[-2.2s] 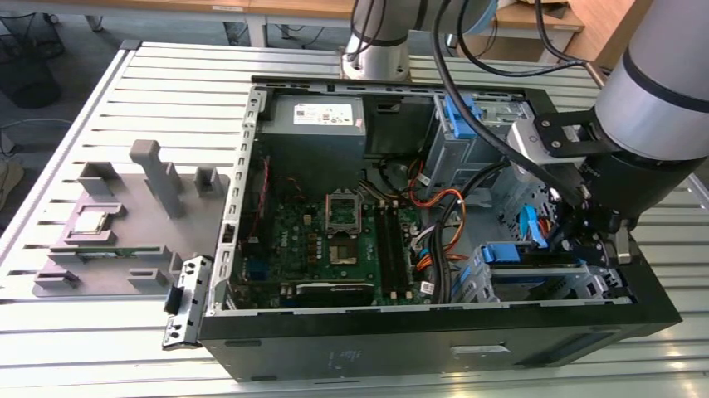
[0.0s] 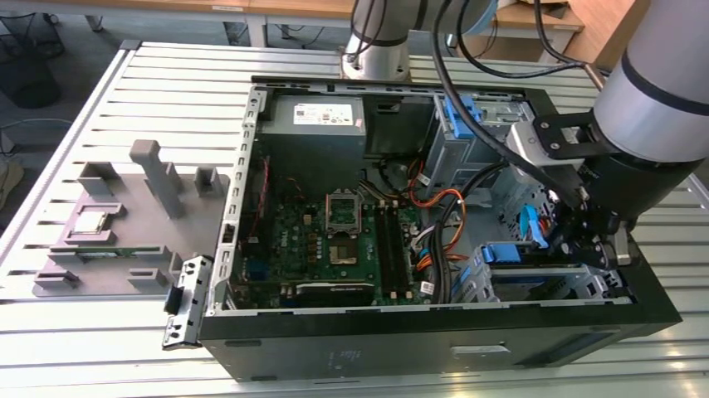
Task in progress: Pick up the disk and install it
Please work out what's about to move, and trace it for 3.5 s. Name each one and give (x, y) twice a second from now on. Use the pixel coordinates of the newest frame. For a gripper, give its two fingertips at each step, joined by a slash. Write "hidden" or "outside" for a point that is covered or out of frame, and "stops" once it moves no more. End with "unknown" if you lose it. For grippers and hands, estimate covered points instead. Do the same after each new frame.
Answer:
gripper: (558, 239)/(563, 251) (565, 231)/(570, 243) (575, 220)/(580, 233) (578, 217)/(584, 229) (577, 217)/(582, 229) (562, 219)/(567, 231) (556, 219)/(561, 231) (556, 219)/(561, 231)

